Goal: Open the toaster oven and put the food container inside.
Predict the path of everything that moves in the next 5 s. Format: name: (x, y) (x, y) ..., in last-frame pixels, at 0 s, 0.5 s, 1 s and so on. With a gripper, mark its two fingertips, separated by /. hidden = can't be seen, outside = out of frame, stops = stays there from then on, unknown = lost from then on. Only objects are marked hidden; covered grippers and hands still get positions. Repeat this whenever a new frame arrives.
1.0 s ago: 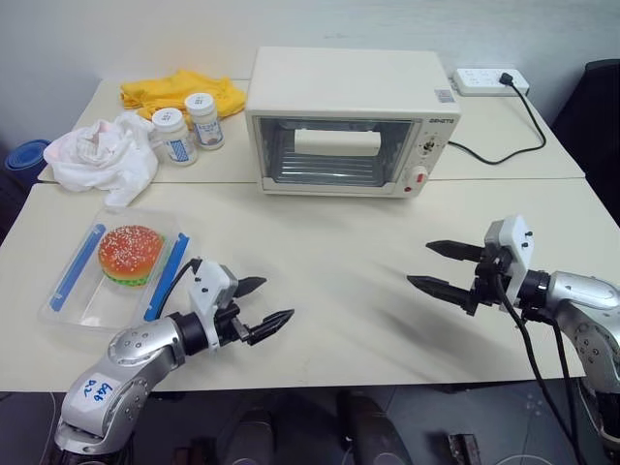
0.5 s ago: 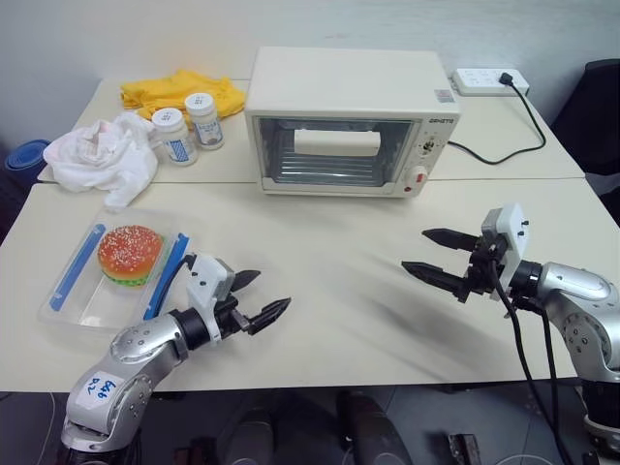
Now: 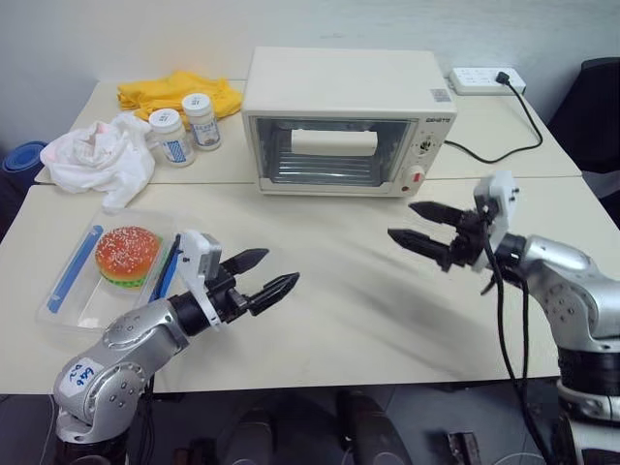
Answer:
glass toaster oven door with white handle: (332, 154) (332, 154) (332, 154) (326, 184) (325, 198) (323, 218) (323, 231) stops
left gripper: (269, 250)/(299, 273) (243, 179)/(274, 218) (241, 176)/(272, 215) (238, 143)/(264, 171) (275, 160)/(277, 169) (290, 210)/(293, 215) (303, 241)/(306, 245) (220, 250)/(247, 282) (113, 295)/(149, 319) (84, 308)/(96, 319) (81, 315)/(88, 321)
right gripper: (408, 205)/(387, 231) (368, 171)/(345, 188) (364, 148)/(344, 166) (355, 199)/(333, 227) (351, 214)/(330, 240) (399, 241)/(381, 275) (429, 237)/(412, 278) (380, 223)/(376, 265) (347, 219)/(353, 260) (341, 221)/(350, 264) (344, 224)/(351, 267)

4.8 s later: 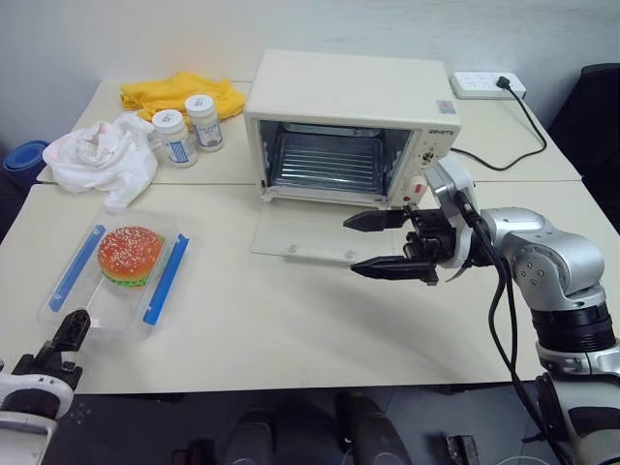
clear food container with blue clips: (115, 271) (109, 284) (98, 287) (215, 205) (279, 208) (325, 208) (325, 208) (325, 208) (329, 173) (331, 152) (331, 152)
toy sesame hamburger: (130, 255) (126, 265) (116, 267) (230, 202) (296, 208) (340, 210) (340, 210) (340, 210) (344, 174) (346, 152) (346, 152)
left gripper: (82, 310)/(89, 318) (79, 322)/(86, 325) (58, 324)/(61, 327) (161, 211)/(163, 214) (231, 197)/(233, 201) (280, 177)/(281, 182) (244, 192)/(246, 196) (285, 266)/(286, 270) (299, 217)/(300, 221) (298, 190)/(299, 193) (253, 206)/(256, 236)
right gripper: (343, 224)/(351, 267) (347, 224)/(351, 266) (365, 224)/(364, 264) (402, 240)/(394, 274) (426, 238)/(408, 269) (444, 233)/(418, 263) (430, 240)/(410, 267) (363, 264)/(362, 267) (357, 219)/(356, 223) (356, 203)/(356, 206) (373, 257)/(372, 260)

